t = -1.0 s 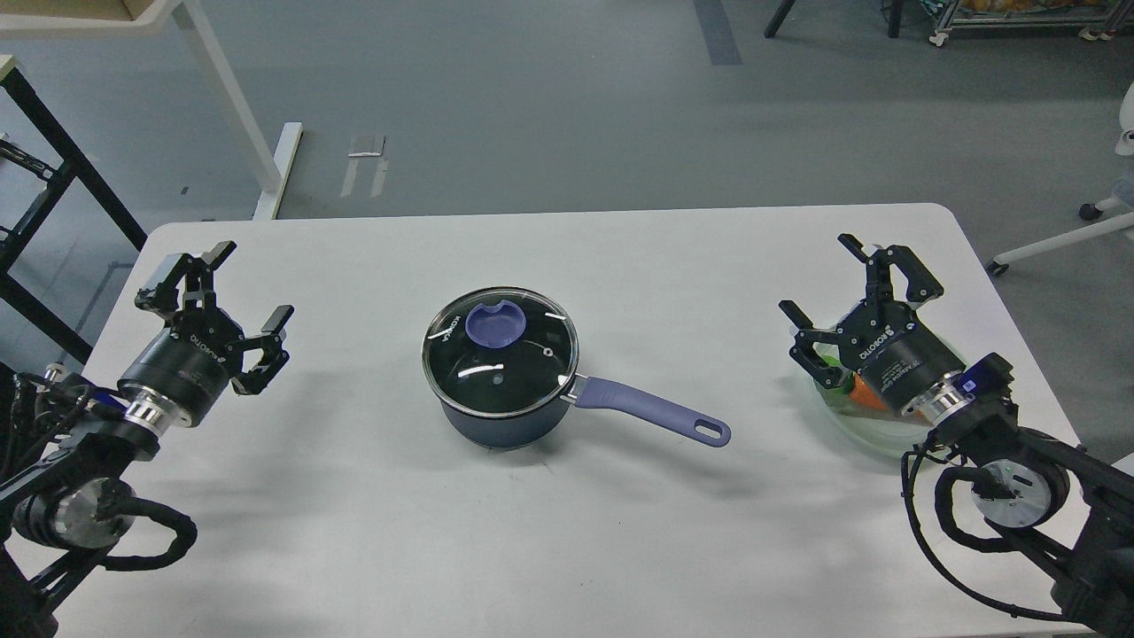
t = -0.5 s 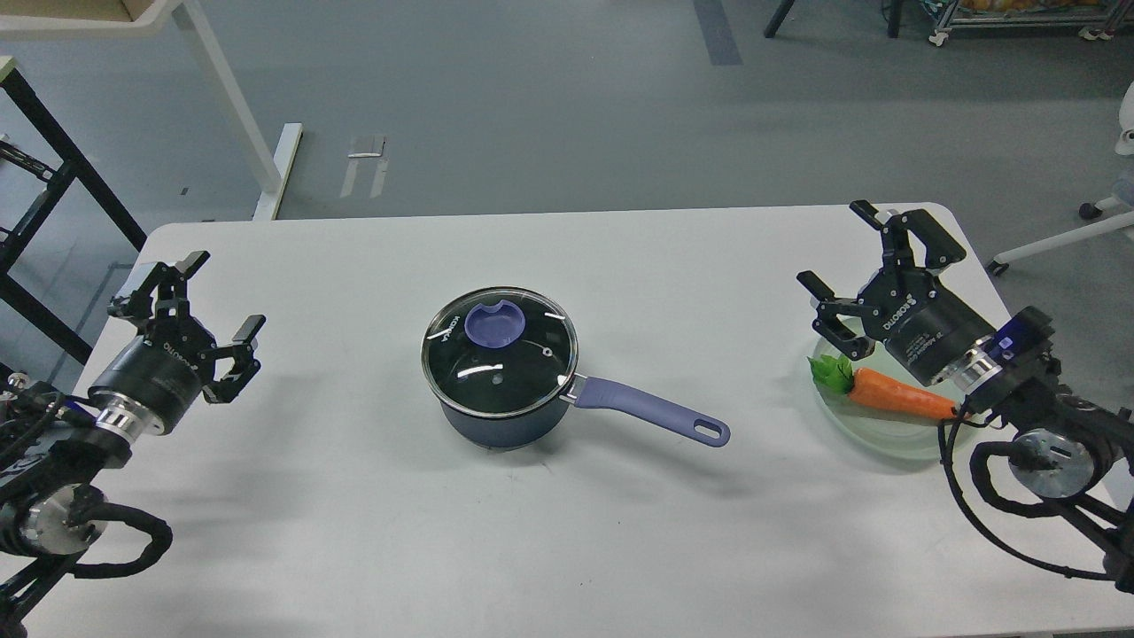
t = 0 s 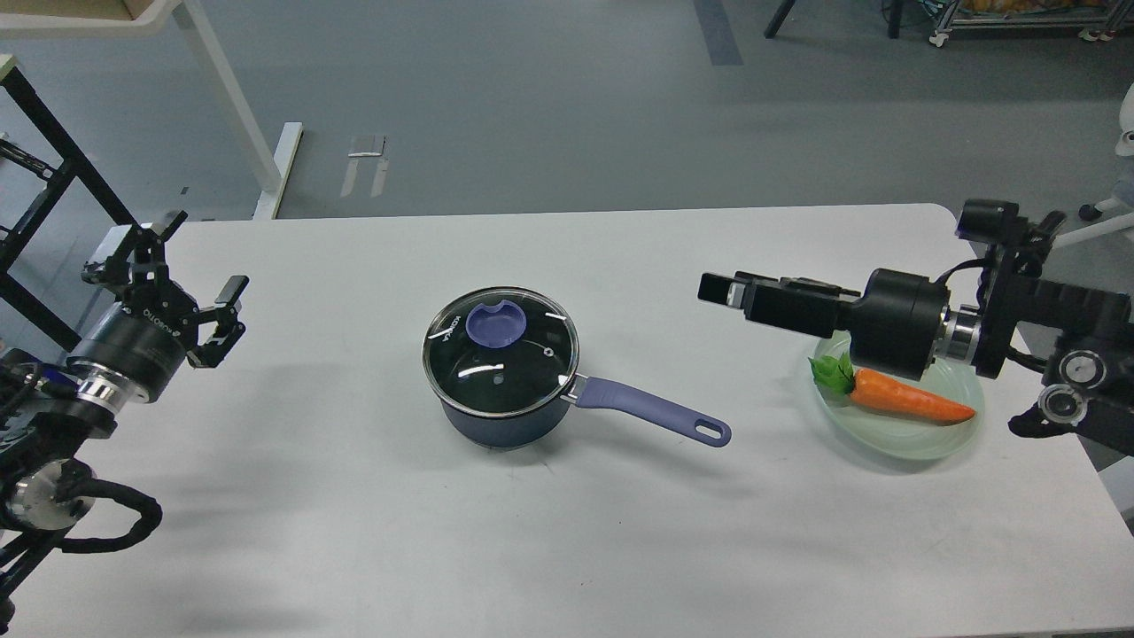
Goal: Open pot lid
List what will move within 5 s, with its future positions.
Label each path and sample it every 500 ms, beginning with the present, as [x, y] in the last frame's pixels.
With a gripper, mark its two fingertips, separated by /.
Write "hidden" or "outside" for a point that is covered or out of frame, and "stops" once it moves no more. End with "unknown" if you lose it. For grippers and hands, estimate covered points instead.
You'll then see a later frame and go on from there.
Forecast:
glass lid with purple knob: [500, 351] [500, 351] [500, 351] [500, 352] [499, 355] [496, 359] [491, 365] [491, 365] [491, 365] [491, 367] [459, 322]
robot's left gripper: [173, 214]/[232, 273] [174, 210]/[234, 270] [178, 210]/[238, 270] [182, 208]/[243, 267] [182, 206]/[243, 266] [186, 196]/[248, 256] [393, 224]/[368, 242] [496, 341]/[458, 283] [508, 357]/[470, 301] [509, 352]/[492, 326] [477, 305]/[465, 287]
robot's right gripper: [699, 296]/[729, 290] [667, 426]/[693, 367] [647, 454]/[668, 401] [649, 450]/[662, 415] [648, 441]/[657, 417] stops

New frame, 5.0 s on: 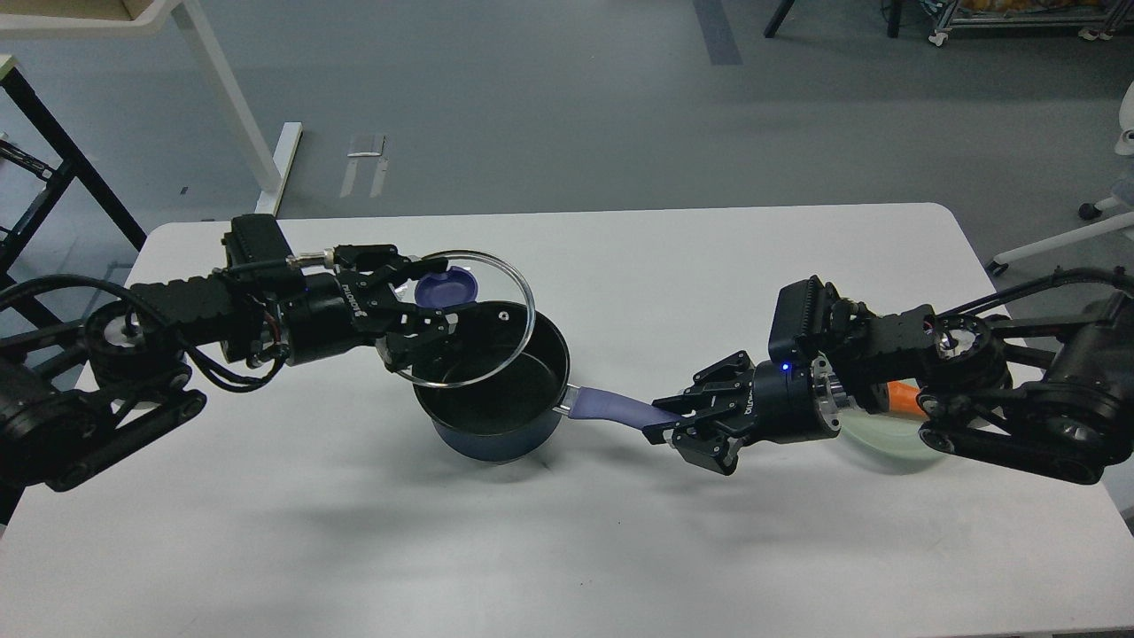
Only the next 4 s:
glass lid with purple knob: [455, 317] [277, 351] [269, 402] [268, 409] [267, 413] stops
robot's left gripper: [463, 292]/[450, 274] [285, 330]/[270, 314] [279, 379]/[261, 363] [280, 397]/[251, 374] [278, 410]/[237, 376] [271, 374]/[215, 343] [190, 222]/[163, 264] [121, 136]/[158, 210] [161, 163]/[216, 230]
robot's right gripper: [649, 437]/[657, 415] [649, 435]/[656, 414] [650, 435]/[657, 414] [651, 435]/[659, 413] [649, 436]/[657, 414] [651, 435]/[659, 413] [650, 445]/[674, 387] [667, 173]/[697, 195] [829, 134]/[783, 202]

